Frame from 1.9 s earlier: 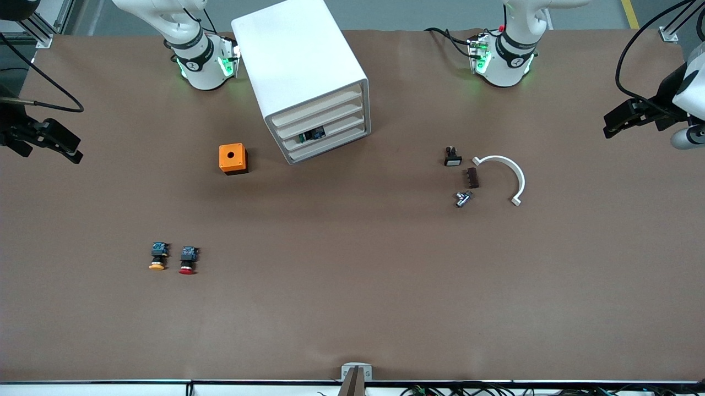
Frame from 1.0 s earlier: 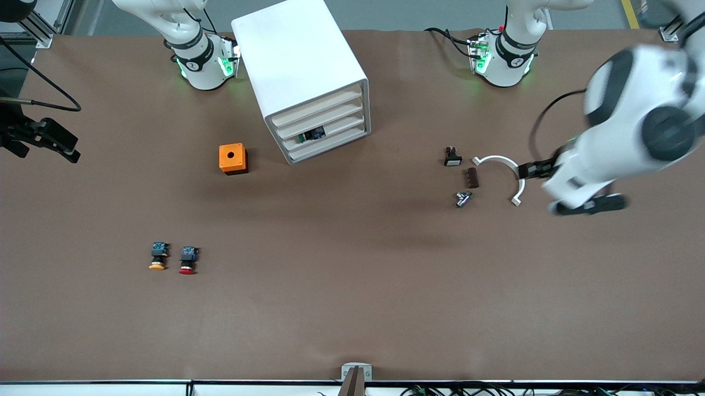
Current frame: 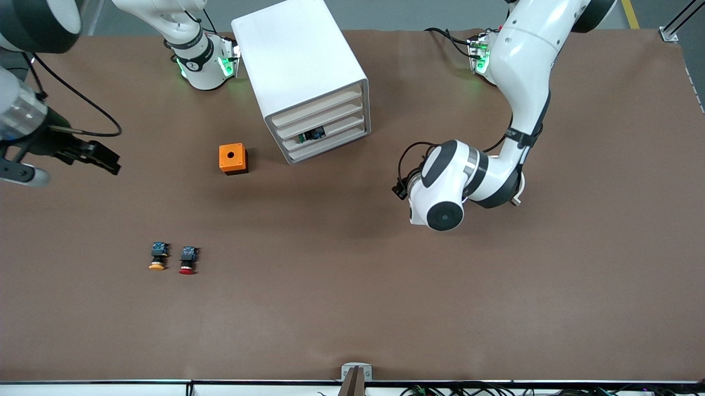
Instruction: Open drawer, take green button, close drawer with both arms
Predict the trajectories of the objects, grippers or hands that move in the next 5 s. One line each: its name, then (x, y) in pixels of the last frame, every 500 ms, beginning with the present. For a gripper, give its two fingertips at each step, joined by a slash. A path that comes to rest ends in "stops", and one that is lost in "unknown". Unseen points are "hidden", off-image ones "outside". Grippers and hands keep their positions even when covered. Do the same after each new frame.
green push button: (312, 135) (312, 135) (312, 135) (312, 135) (312, 135) (314, 138) (328, 161) (328, 168) stops
white drawer: (313, 114) (313, 114) (313, 114) (313, 114) (313, 114) (315, 118) (329, 139) (331, 146) stops
robot's left gripper: (400, 179)/(423, 159) (382, 173)/(393, 148) (365, 162)/(363, 140) (352, 146)/(345, 129) (341, 131)/(337, 121) (340, 128)/(339, 126) (354, 154)/(354, 151) (365, 173)/(363, 158) (389, 190)/(387, 164) (428, 213)/(429, 181) (448, 215)/(456, 179)
robot's right gripper: (74, 161)/(115, 170) (127, 168)/(162, 180) (180, 161)/(211, 179) (225, 160)/(252, 182) (260, 163)/(282, 188) (283, 167)/(302, 194) (303, 164)/(321, 190) (315, 159)/(332, 183) (323, 154)/(339, 176) (326, 151)/(342, 172) (330, 156)/(340, 169)

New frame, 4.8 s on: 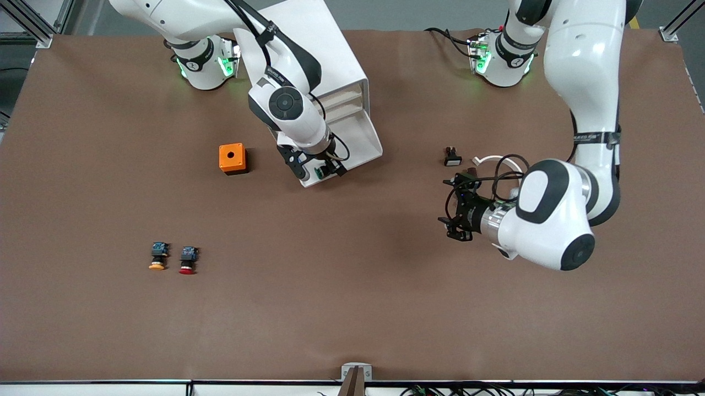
green push button: (328, 168) (320, 174) (307, 185) (262, 218) (226, 245) (219, 254) stops
robot's left gripper: (440, 217)/(444, 183) (470, 210)/(484, 174) (474, 209)/(491, 174) (498, 210)/(515, 175) (493, 207)/(512, 173) (488, 207)/(508, 174) (483, 207)/(506, 176) (483, 207)/(507, 178) (463, 215)/(492, 194) (393, 224)/(423, 211) (366, 212)/(394, 201)
robot's right gripper: (328, 153)/(341, 171) (330, 159)/(337, 168) (315, 171)/(323, 180) (257, 205)/(269, 210) (218, 234)/(231, 235) (213, 244)/(226, 244) (209, 249)/(221, 248) (196, 256)/(222, 256) (159, 262)/(192, 262) (119, 234)/(157, 238) (81, 196)/(119, 203)

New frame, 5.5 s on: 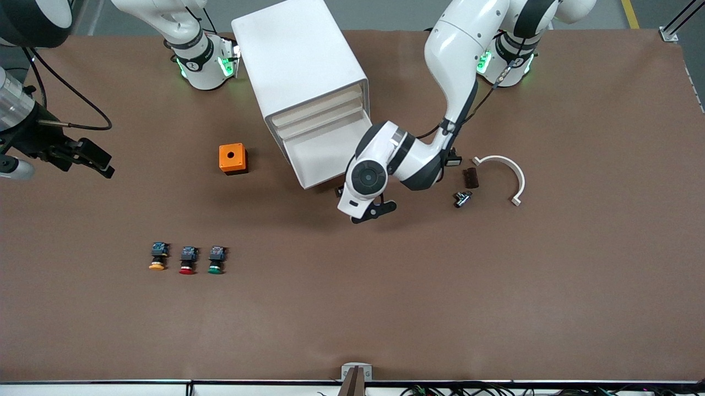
white drawer: (331, 146) (326, 138) (315, 119) stops
robot's left gripper: (346, 191)/(373, 181) (331, 174)/(357, 163) (317, 153)/(342, 142) (311, 145)/(336, 134) (340, 193)/(365, 177) (410, 238)/(439, 219) (499, 244)/(532, 226) (587, 212)/(624, 195) (620, 179)/(662, 166) (619, 152)/(662, 142) (609, 134)/(652, 126)
robot's right gripper: (71, 168)/(110, 174) (64, 167)/(104, 174) (64, 167)/(104, 173) (63, 167)/(104, 173) (58, 168)/(98, 175) (55, 168)/(96, 175) (50, 169)/(92, 176) (47, 169)/(89, 176) (49, 168)/(91, 175) stops

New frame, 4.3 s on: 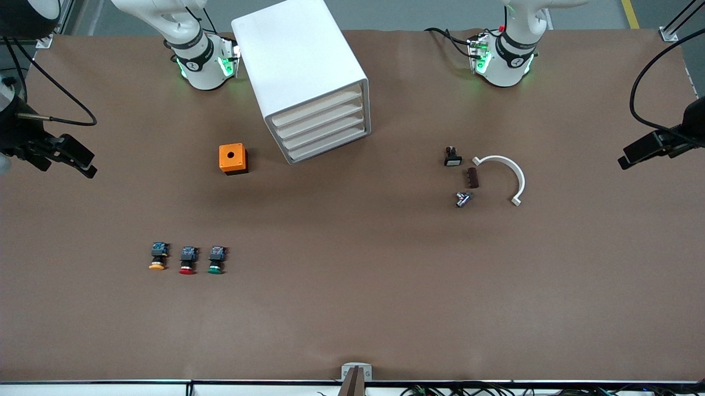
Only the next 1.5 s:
robot's left gripper: (622, 165)/(666, 154) (609, 136)/(653, 128) (609, 131)/(654, 125) (595, 125)/(641, 120)

